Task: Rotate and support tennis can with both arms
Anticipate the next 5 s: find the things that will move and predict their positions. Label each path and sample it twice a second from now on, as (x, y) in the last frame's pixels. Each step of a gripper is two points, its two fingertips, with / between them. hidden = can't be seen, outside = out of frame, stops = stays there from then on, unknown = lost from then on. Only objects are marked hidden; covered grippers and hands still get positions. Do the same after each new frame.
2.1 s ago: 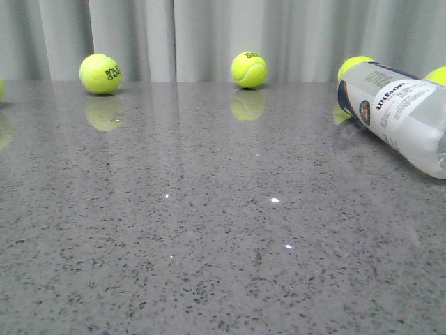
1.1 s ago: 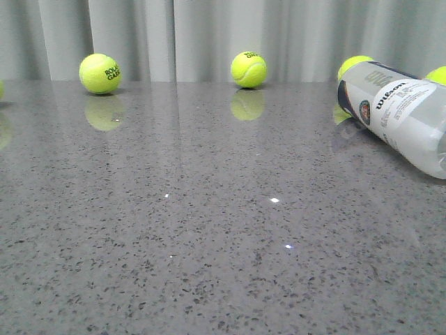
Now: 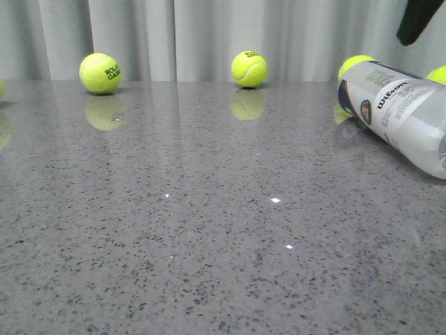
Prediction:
Wilson tennis ball can: (400, 114) (401, 115) (371, 65) (328, 76) (285, 104) (279, 117) (285, 125) (285, 126) (283, 125) (282, 124) (275, 114)
robot's right gripper: outside (397, 139)/outside (374, 101)/(413, 107) (294, 116)/(291, 97) (288, 166)/(281, 145) (293, 152)/(283, 127) (316, 38)/(316, 34) outside outside outside outside

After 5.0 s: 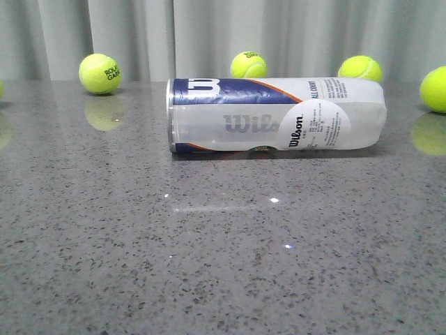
Wilson tennis ball can: (275, 114) (287, 130) (298, 146) (291, 136) (286, 125) (281, 106) (253, 54) (187, 5) (173, 25) (160, 44) (164, 48)
robot's left gripper: outside outside (5, 101)/(45, 61) (141, 115)/(165, 59) (222, 113)/(241, 65) (242, 90)/(243, 85) (234, 2)/outside outside outside outside outside

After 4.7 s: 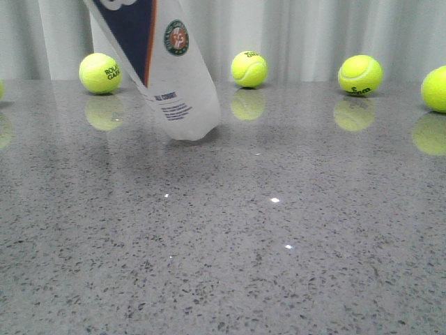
Wilson tennis ball can: (155, 52) (171, 46) (164, 49) stops

